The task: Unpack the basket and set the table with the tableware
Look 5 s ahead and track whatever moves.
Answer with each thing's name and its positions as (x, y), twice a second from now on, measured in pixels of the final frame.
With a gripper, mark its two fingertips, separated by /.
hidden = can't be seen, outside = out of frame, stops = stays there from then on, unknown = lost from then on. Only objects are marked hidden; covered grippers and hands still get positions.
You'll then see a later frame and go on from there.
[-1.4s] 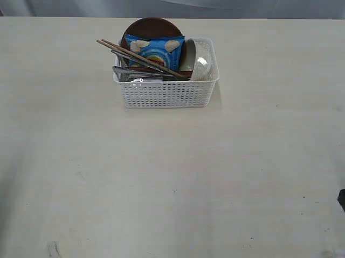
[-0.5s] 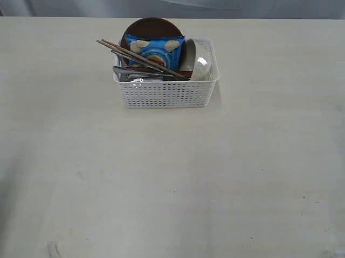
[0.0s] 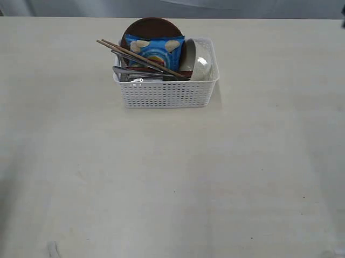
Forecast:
metal fork: (148, 74) (148, 74) (148, 74) (148, 74) (148, 74) (148, 74) (148, 73) (150, 56) (135, 30) (98, 96) hidden
robot's right gripper: outside (201, 36)/(220, 27) (117, 72)/(132, 61) (117, 76)/(127, 62) (121, 77)/(130, 62) (127, 84)/(135, 69) (133, 75)/(133, 74) (126, 54)/(126, 53) outside (46, 112)/(46, 111) (66, 151)/(66, 150)

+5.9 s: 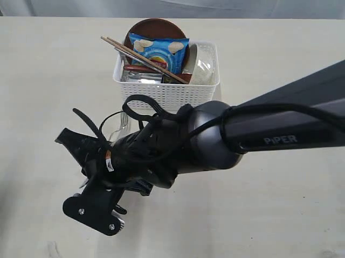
metal fork: (105, 154) (105, 156) (105, 158) (105, 158) (105, 158) (105, 158) (105, 158) (109, 160) (127, 164) (143, 165) (144, 167)
robot's right gripper: (91, 168)/(90, 168) (104, 178)/(84, 164) (72, 129)/(92, 121) (107, 154)/(125, 160) (98, 148)/(116, 154) (109, 142)/(126, 149) (104, 146)/(120, 152) (110, 154)/(113, 155) (142, 160)/(144, 160) (141, 159)/(144, 159) (125, 154)/(150, 154)

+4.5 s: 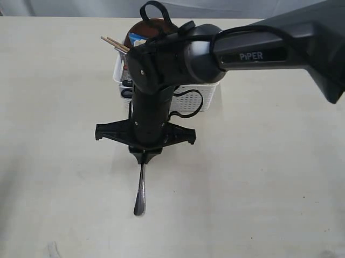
metal table knife: (147, 65) (147, 65) (147, 65) (147, 65) (147, 65) (147, 65) (147, 65) (147, 65) (147, 64) (146, 56) (138, 44)
robot's right gripper: (141, 159)/(144, 159) (125, 154)/(150, 154) (106, 83)/(133, 81) (137, 52)/(160, 45) (139, 73)/(156, 62) (147, 71)/(153, 67) (154, 70)/(154, 70) (135, 69)/(149, 53) (143, 65)/(146, 61) (135, 50)/(138, 47) (123, 29)/(126, 26)

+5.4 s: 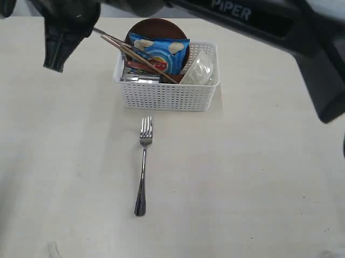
metal table knife: (112, 39) (73, 73) hidden (106, 159) (108, 162) (110, 164) (119, 167) (119, 170) (114, 170) stops
robot's right gripper: (76, 27)/(77, 22) (78, 105)/(75, 101) (99, 160)/(94, 158) (102, 169)/(98, 168) (106, 173)/(101, 172) (108, 178)/(104, 178) (118, 179)/(114, 179) (122, 179)/(108, 178) (114, 162)/(91, 138) (107, 158)/(140, 150) (105, 166)/(138, 163)

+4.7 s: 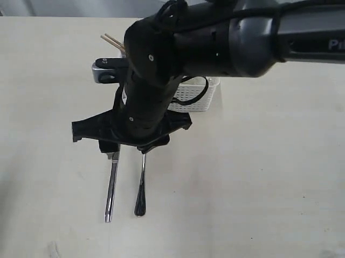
metal table knife: (114, 170) (114, 170) (114, 170) (114, 170) (114, 170) (114, 170) (113, 169) (117, 168) (127, 167) (132, 167) (131, 167)
robot's right gripper: (109, 153)/(143, 148) (101, 178)/(130, 174) (76, 170)/(86, 167) (70, 171)/(96, 162) (80, 170)/(108, 158) (96, 179)/(121, 168) (106, 181)/(128, 172) (122, 168)/(129, 166) (131, 173)/(138, 173) (128, 175)/(134, 174) (126, 176)/(133, 175)

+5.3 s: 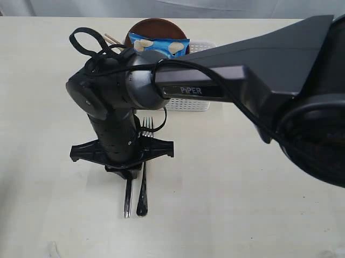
reddish wooden spoon: hidden hidden (158, 71) (158, 71) (158, 71) (158, 70) (165, 46) (203, 69) (242, 127) (252, 142) (252, 142)
wooden chopstick: (142, 61) (142, 61) (142, 61) (142, 61) (142, 60) (145, 53) (157, 31) (193, 39) (259, 113) (325, 197) (330, 212)
wooden chopstick: (143, 59) (143, 59) (143, 59) (143, 59) (143, 58) (146, 52) (159, 30) (179, 7) (231, 32) (307, 91) (301, 105)
robot's right gripper: (126, 176)/(133, 175) (104, 168)/(134, 164) (116, 64)/(147, 65) (123, 49)/(147, 40) (133, 64)/(152, 50) (144, 58)/(147, 55) (148, 29)/(151, 26) outside outside (296, 78)/(302, 75) (278, 95)/(311, 81)

